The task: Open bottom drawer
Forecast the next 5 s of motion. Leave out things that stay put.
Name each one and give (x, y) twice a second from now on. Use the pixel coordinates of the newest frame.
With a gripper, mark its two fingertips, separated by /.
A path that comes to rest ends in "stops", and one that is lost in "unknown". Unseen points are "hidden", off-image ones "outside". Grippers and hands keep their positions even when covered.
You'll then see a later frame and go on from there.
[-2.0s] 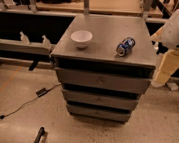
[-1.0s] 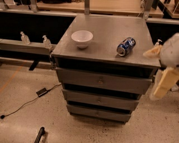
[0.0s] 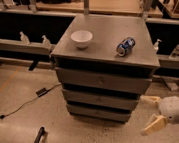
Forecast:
robot gripper: (141, 97)/(143, 134) (129, 108)/(127, 141) (121, 115)/(120, 142) (119, 111)/(116, 139) (116, 107)/(112, 135) (115, 107)/(114, 130) (114, 109)/(115, 128) (116, 110)/(118, 129) (118, 111)/(120, 131) (120, 112)/(122, 133) (118, 112)/(119, 135)

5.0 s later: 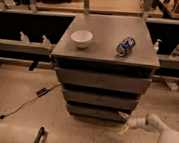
robot gripper: (118, 112)/(119, 135) (116, 111)/(117, 134) (113, 109)/(115, 133) (114, 109)/(114, 131) (115, 108)/(114, 129) (116, 108)/(113, 126) (114, 109)/(111, 121) (113, 110)/(112, 116) stops

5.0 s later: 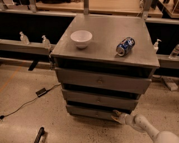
robot gripper: (113, 111)/(112, 116) (113, 110)/(112, 119) (113, 108)/(111, 126) (115, 108)/(112, 127) (113, 109)/(112, 126) (113, 111)/(112, 123) (113, 113)/(112, 125) (115, 117)/(114, 129) (116, 120)/(117, 132) (118, 123)/(118, 135) (118, 122)/(118, 135)

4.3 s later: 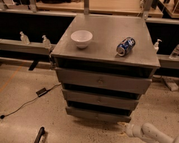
robot gripper: (117, 123)/(118, 135) (118, 122)/(118, 135) (118, 121)/(119, 136) (118, 120)/(119, 135) (117, 119)/(118, 133) (116, 117)/(117, 131) (116, 117)/(117, 131) (116, 118)/(117, 132) (117, 116)/(117, 130) (117, 113)/(117, 126) (117, 112)/(116, 123)

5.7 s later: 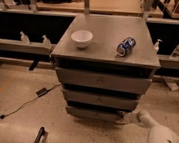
robot gripper: (117, 112)/(116, 122) (117, 112)/(116, 122) (117, 113)/(117, 123) (126, 115)/(124, 124) (131, 122)/(130, 134) (130, 122)/(128, 138) (129, 123)/(126, 142) (124, 119)/(123, 142) (119, 116)/(119, 142) (114, 114)/(116, 139) (113, 113)/(113, 135)

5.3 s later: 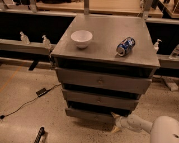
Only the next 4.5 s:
robot gripper: (111, 112)/(111, 132) (110, 113)/(110, 126) (110, 113)/(109, 126) (111, 115)/(111, 130) (114, 119)/(114, 134) (114, 120)/(114, 133) (114, 120)/(114, 131) (114, 120)/(114, 128) (114, 120)/(114, 128) (114, 120)/(114, 135)

